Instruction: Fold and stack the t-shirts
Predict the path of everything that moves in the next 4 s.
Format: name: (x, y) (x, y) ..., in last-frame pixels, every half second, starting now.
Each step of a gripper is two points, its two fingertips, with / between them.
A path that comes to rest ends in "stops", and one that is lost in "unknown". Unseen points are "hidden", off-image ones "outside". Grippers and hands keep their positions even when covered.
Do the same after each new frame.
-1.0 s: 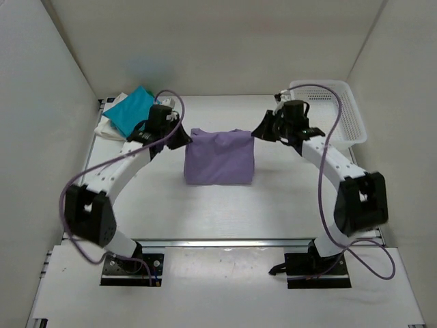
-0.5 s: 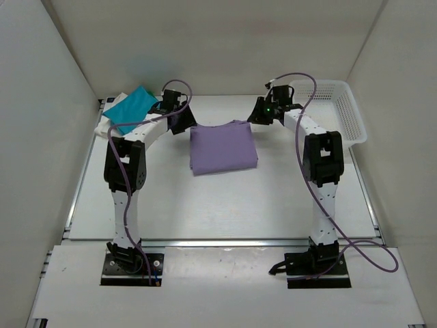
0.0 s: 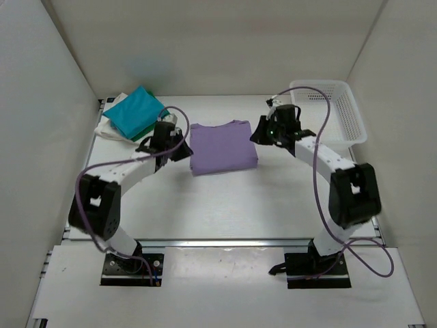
purple t-shirt: (223, 148) (223, 148) (223, 148) (223, 148) (223, 148) (224, 147) (229, 138) (175, 72) (146, 105)
robot's left gripper: (190, 152)/(191, 152) (176, 180)/(180, 179) (178, 178)/(188, 175) (178, 182)/(190, 179) (176, 172)/(191, 169) (194, 154)/(208, 149) (212, 139)/(212, 139) (154, 66)/(154, 66) (113, 132)/(120, 117)
robot's right gripper: (250, 139)/(252, 139) (253, 190)/(255, 190) (253, 199)/(263, 198) (253, 200)/(264, 198) (255, 197)/(266, 196) (254, 197)/(265, 196) (256, 195)/(267, 194) (257, 195)/(267, 195) (253, 197)/(266, 196)

